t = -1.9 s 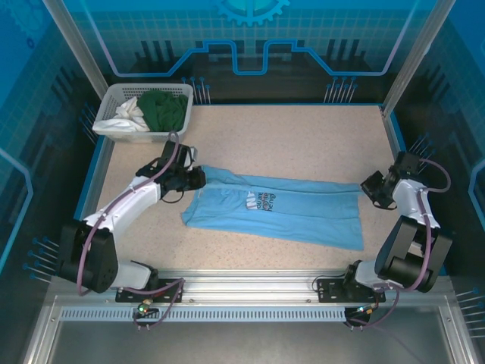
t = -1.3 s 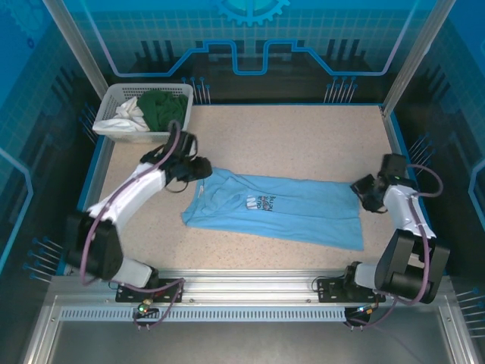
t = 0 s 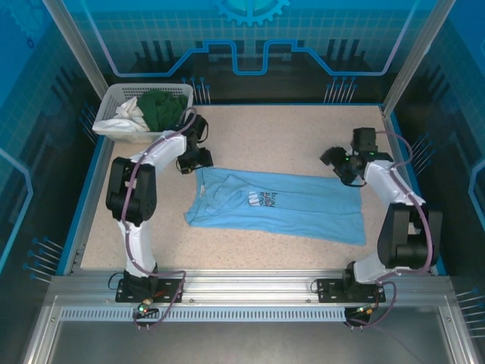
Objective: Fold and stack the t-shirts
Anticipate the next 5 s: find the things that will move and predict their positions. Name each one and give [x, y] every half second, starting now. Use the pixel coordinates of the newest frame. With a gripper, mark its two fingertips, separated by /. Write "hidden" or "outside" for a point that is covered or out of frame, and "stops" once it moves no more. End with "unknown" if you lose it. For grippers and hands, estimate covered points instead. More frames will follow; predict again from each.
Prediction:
robot's left gripper: [192, 171]/[207, 167] [212, 176]/[217, 174] [209, 179]/[214, 176] [209, 179]/[214, 177] [209, 179]/[214, 177] [209, 179]/[214, 177] [209, 179]/[214, 177] [209, 179]/[214, 176] [208, 178]/[216, 174] [220, 169]/[227, 167] [218, 217]/[223, 216]
robot's right gripper: [324, 161]/[335, 173] [230, 170]/[237, 171] [226, 172]/[234, 173] [224, 173]/[233, 173] [227, 176]/[230, 176] [231, 179]/[231, 179] [235, 186]/[235, 186] [242, 206]/[242, 206] [243, 214]/[251, 212] [281, 178]/[287, 180] [319, 180]/[324, 185]

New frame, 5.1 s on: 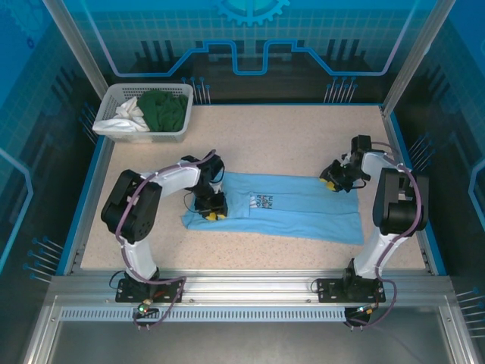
light blue t-shirt: [276, 206] [278, 204] [280, 201] [282, 197] [282, 193] [285, 190] [292, 188] [276, 190] [263, 188] stops
robot's left gripper: [217, 219]/[223, 218] [215, 193]/[223, 189] [217, 177]/[223, 174] [240, 147]/[251, 142] [228, 145]/[242, 139] [219, 171]/[231, 166] [238, 143]/[252, 136] [242, 128]/[259, 118] [226, 102]/[244, 90] [232, 186]/[246, 179] [209, 253]/[222, 245]
robot's right gripper: [321, 180]/[325, 185] [327, 182]/[332, 187] [342, 187]/[347, 195] [358, 200]/[366, 212] [312, 208]/[326, 214] [299, 227]/[313, 231] [284, 226]/[296, 231] [233, 219]/[246, 224] [217, 209]/[234, 212] [291, 218]/[307, 224] [296, 245]/[306, 249]

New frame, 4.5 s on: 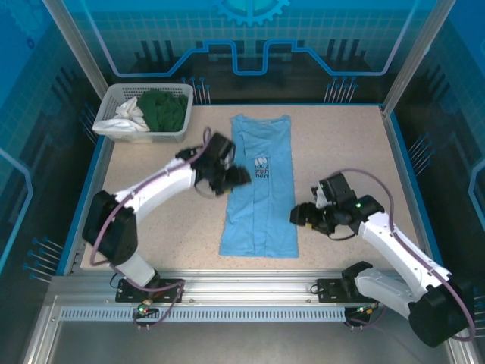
light blue t-shirt: [261, 188] [261, 188] [261, 188] [261, 188] [259, 191] [259, 185] [259, 169] [259, 163] [259, 163] [259, 163] [257, 167]
robot's left gripper: [231, 189]/[246, 182] [210, 253]/[222, 245] [217, 255]/[224, 250] [222, 253]/[226, 250] [223, 252]/[223, 252] [225, 243]/[225, 242] [230, 182]/[230, 182] [231, 165]/[232, 164] [223, 164]/[233, 154] [240, 168]/[245, 164] [242, 205]/[246, 203]
robot's right gripper: [292, 219]/[307, 225] [296, 245]/[306, 249] [292, 249]/[302, 254] [293, 253]/[297, 254] [295, 254]/[295, 254] [292, 241]/[292, 241] [290, 186]/[290, 186] [285, 170]/[285, 170] [285, 161]/[291, 170] [285, 173]/[286, 175] [276, 201]/[276, 202]

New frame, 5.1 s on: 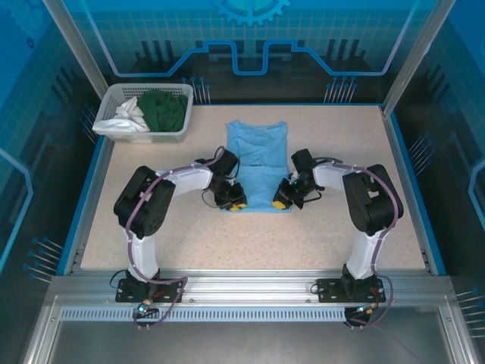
light blue t-shirt: [256, 168] [251, 186] [249, 193] [250, 190] [251, 189] [250, 189] [250, 190] [250, 190] [250, 190] [249, 191] [248, 195]
robot's left gripper: [239, 209]/[243, 207] [217, 234]/[226, 232] [246, 194]/[250, 194] [238, 183]/[245, 181] [221, 168]/[231, 163] [212, 216]/[225, 211] [212, 207]/[229, 200] [209, 240]/[219, 232] [211, 238]/[217, 232] [213, 236]/[216, 232] [211, 232]/[211, 232]
robot's right gripper: [274, 206]/[274, 206] [278, 230]/[280, 231] [274, 196]/[274, 197] [277, 192]/[279, 193] [263, 187]/[268, 190] [259, 221]/[268, 225] [277, 214]/[290, 223] [285, 230]/[292, 236] [277, 234]/[283, 238] [279, 236]/[285, 240] [282, 238]/[282, 238]

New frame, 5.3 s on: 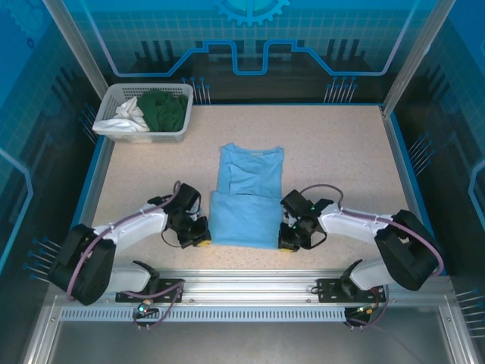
light blue t-shirt: [247, 198] [246, 193] [244, 188] [243, 183] [243, 180] [242, 176] [243, 183] [243, 190] [250, 187] [251, 187] [256, 183]
robot's left gripper: [208, 242]/[208, 242] [205, 255]/[205, 255] [207, 215]/[207, 214] [208, 163]/[209, 163] [199, 154]/[211, 139] [233, 188]/[239, 184] [217, 205]/[227, 199] [228, 161]/[229, 161] [219, 164]/[219, 164] [213, 161]/[234, 149] [176, 223]/[201, 213]
robot's right gripper: [282, 248]/[282, 248] [284, 251]/[284, 251] [284, 208]/[284, 208] [271, 156]/[271, 156] [277, 146]/[288, 156] [256, 184]/[258, 186] [252, 200]/[261, 207] [256, 163]/[258, 165] [267, 164]/[271, 168] [243, 164]/[265, 171] [235, 193]/[260, 194]

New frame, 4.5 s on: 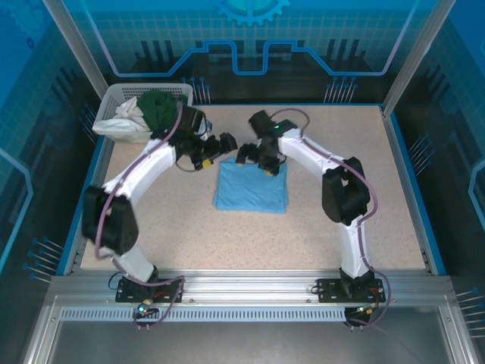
light blue t-shirt: [251, 187] [256, 183] [281, 171] [306, 159] [326, 149] [328, 147] [336, 135] [343, 131] stops
robot's left gripper: [212, 162]/[233, 150] [176, 223]/[201, 213] [180, 225]/[204, 214] [185, 210]/[209, 198] [186, 211]/[211, 200] [186, 211]/[211, 201] [184, 213]/[209, 203] [184, 213]/[209, 203] [178, 199]/[204, 190] [139, 204]/[165, 190] [129, 153]/[153, 137]
robot's right gripper: [242, 165]/[264, 172] [235, 192]/[260, 194] [290, 163]/[314, 166] [306, 143]/[329, 148] [304, 180]/[315, 182] [317, 171]/[327, 173] [336, 157]/[348, 159] [351, 154]/[365, 157] [316, 122]/[342, 131] [301, 105]/[329, 110] [324, 173]/[348, 179]

